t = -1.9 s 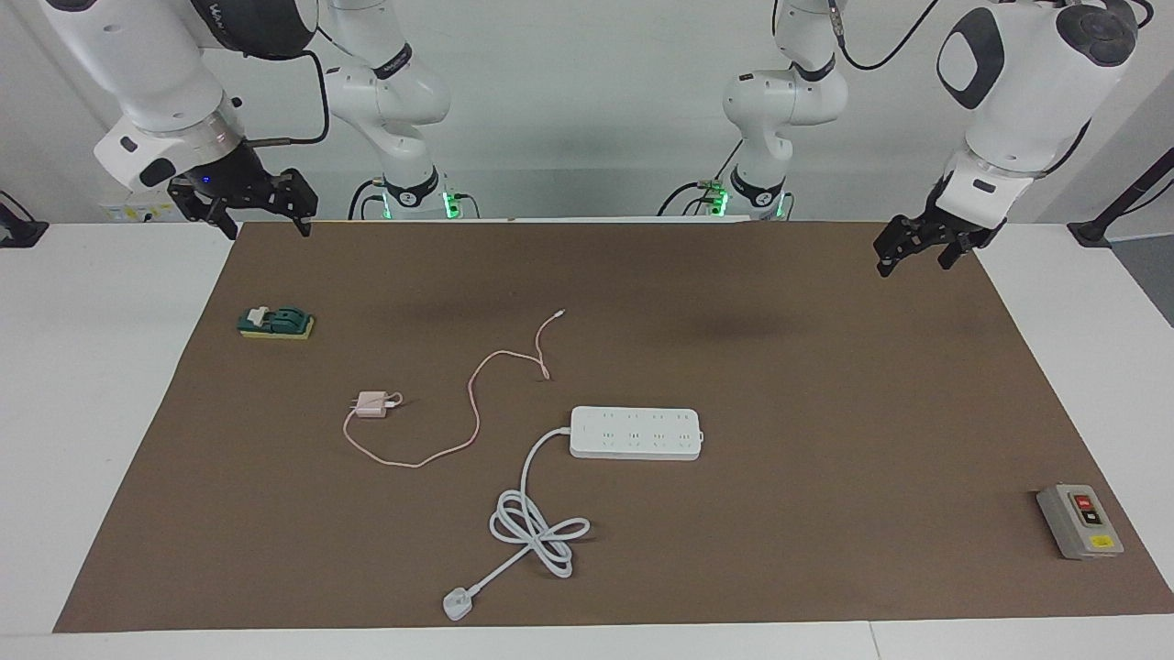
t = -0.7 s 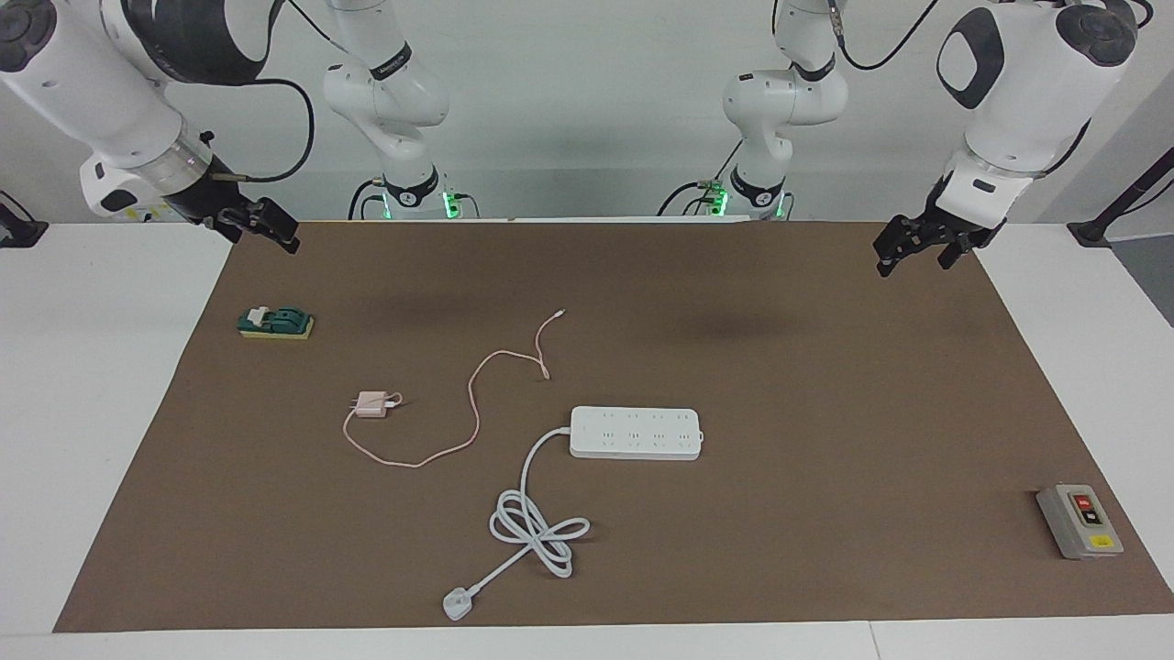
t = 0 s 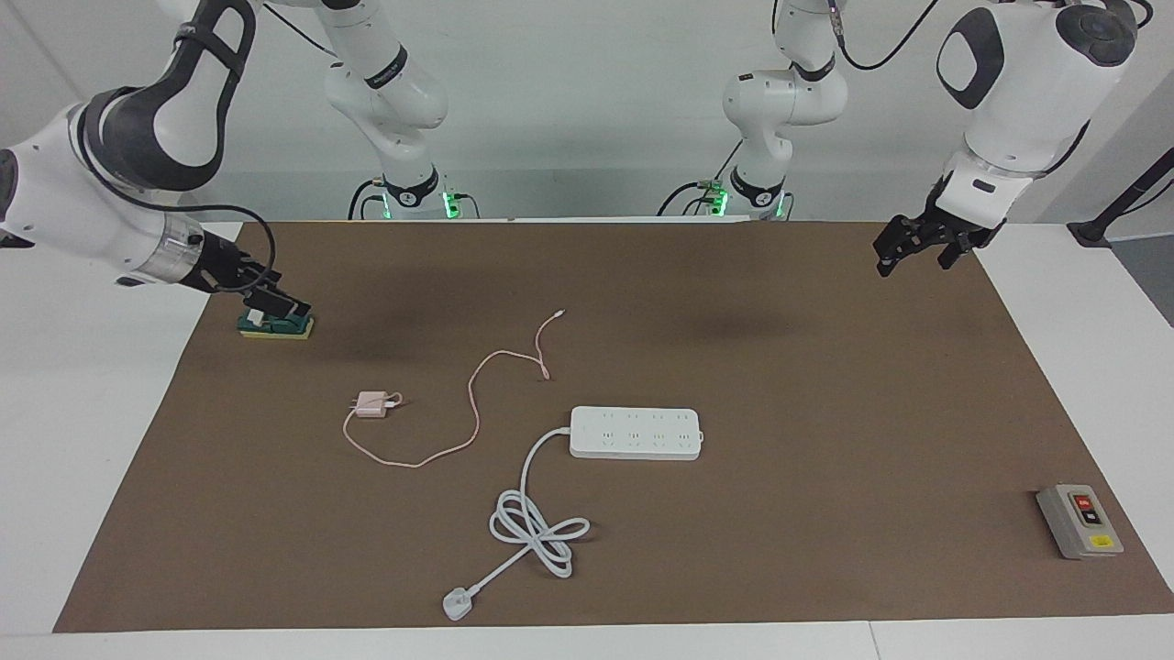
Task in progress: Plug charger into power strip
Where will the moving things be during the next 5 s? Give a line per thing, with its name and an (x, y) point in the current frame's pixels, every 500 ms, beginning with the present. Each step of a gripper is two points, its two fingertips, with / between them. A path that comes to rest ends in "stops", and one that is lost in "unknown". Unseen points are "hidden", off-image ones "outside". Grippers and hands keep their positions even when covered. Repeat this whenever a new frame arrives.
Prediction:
pink charger with cable: (372, 403) (372, 403) (372, 403) (372, 403) (372, 403) (372, 403) (375, 402) (412, 392) (502, 353) (582, 328) (639, 321)
robot's left gripper: (886, 270)/(942, 263) (886, 270)/(942, 263) (882, 267)/(938, 260) (864, 277)/(918, 273) (811, 284)/(845, 301) (768, 294)/(779, 319) (730, 294)/(726, 322) (679, 292)/(670, 320) (678, 303)/(667, 332) (682, 304)/(672, 335) (672, 303)/(663, 335)
robot's right gripper: (292, 292)/(312, 326) (327, 336)/(333, 378) (342, 366)/(339, 411) (365, 377)/(362, 422) (371, 381)/(370, 424) (378, 393)/(376, 417) (380, 394)/(378, 416) (420, 385)/(421, 408) (503, 344)/(507, 368) (586, 321)/(594, 344) (633, 306)/(640, 329)

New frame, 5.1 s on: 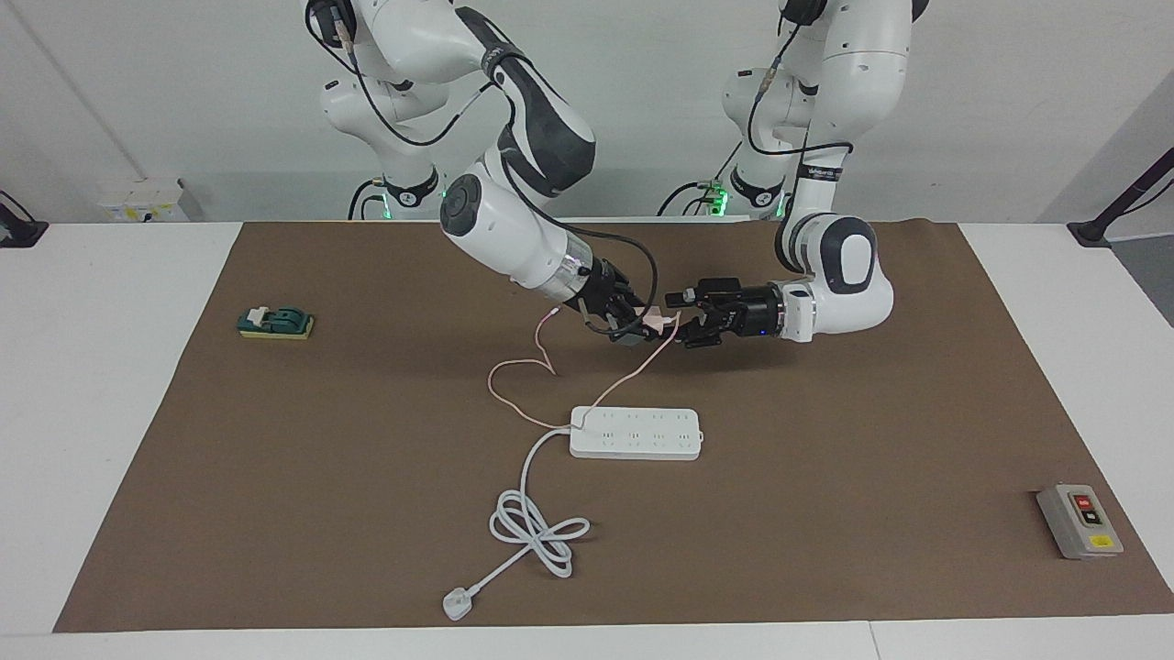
pink charger with cable: (653, 321) (654, 328) (654, 330) (654, 330) (655, 332) (655, 334) (655, 336) (672, 347) (717, 354) (778, 345) (851, 313)
robot's left gripper: (671, 303)/(662, 334) (671, 303)/(662, 334) (663, 301)/(655, 332) (658, 303)/(652, 336) (657, 309)/(651, 343) (645, 318)/(642, 338) (644, 325)/(642, 337) (660, 333)/(658, 345) (705, 357)/(705, 365) (787, 326)/(795, 329) (850, 306)/(861, 306)
robot's right gripper: (642, 312)/(649, 334) (646, 321)/(653, 344) (644, 323)/(651, 347) (645, 323)/(651, 347) (645, 323)/(652, 347) (645, 323)/(652, 347) (646, 322)/(653, 347) (627, 319)/(636, 366) (560, 329)/(564, 378) (491, 311)/(517, 347) (384, 307)/(438, 316)

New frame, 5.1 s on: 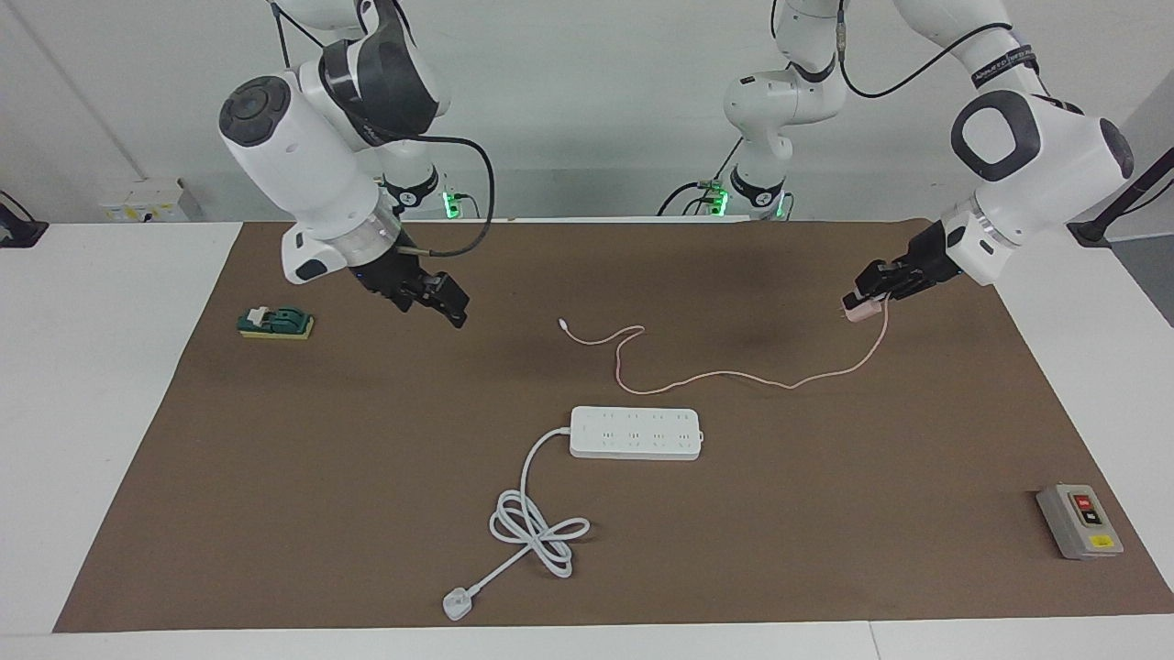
pink charger with cable: (862, 308) (866, 310) (843, 322) (785, 352) (733, 382) (711, 401) (691, 397) (685, 393) (688, 395) (688, 402) (686, 407)
robot's left gripper: (850, 308)/(862, 308) (850, 311)/(861, 303) (846, 322)/(853, 310) (775, 357)/(776, 341) (726, 399)/(724, 382) (713, 412)/(711, 396) (682, 403)/(679, 388) (687, 402)/(684, 386) (690, 407)/(687, 392) (688, 416)/(685, 400) (686, 418)/(683, 403)
robot's right gripper: (365, 308)/(423, 311) (286, 265)/(353, 255) (269, 228)/(337, 222) (248, 234)/(315, 231) stops

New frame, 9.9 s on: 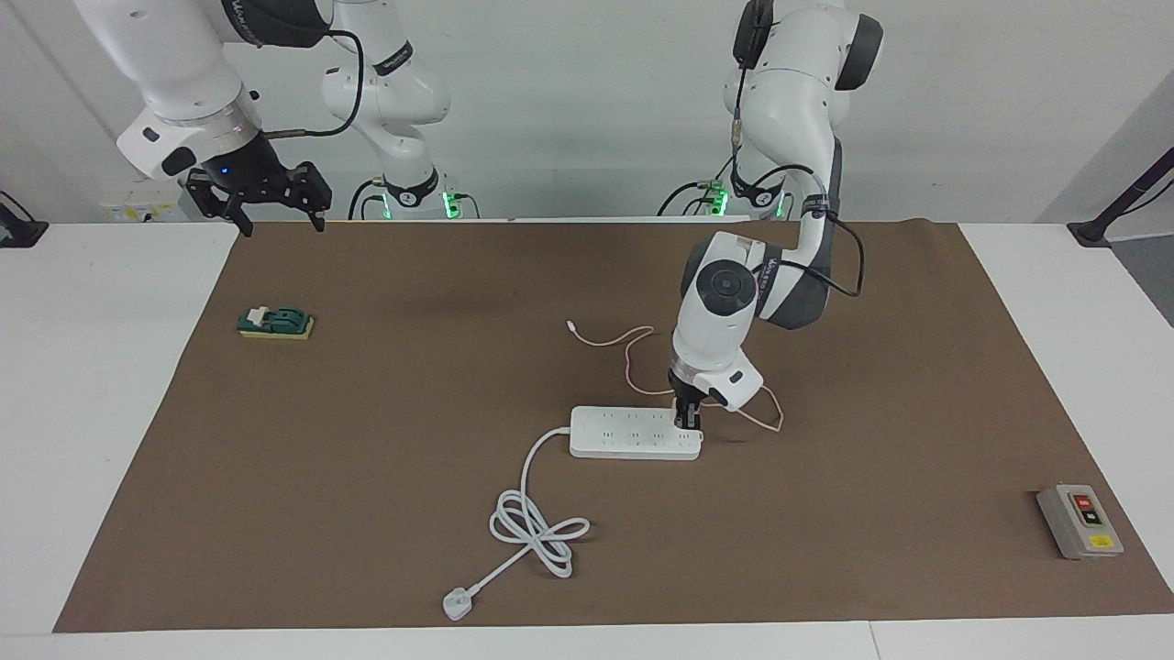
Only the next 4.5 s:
robot's left gripper: (681, 422)/(680, 406) (678, 428)/(677, 392) (712, 401)/(712, 353) (792, 384)/(806, 340) (911, 331)/(949, 303) (914, 245)/(961, 226) (907, 234)/(958, 219) (897, 234)/(951, 224) (880, 231)/(936, 227) (878, 230)/(935, 227)

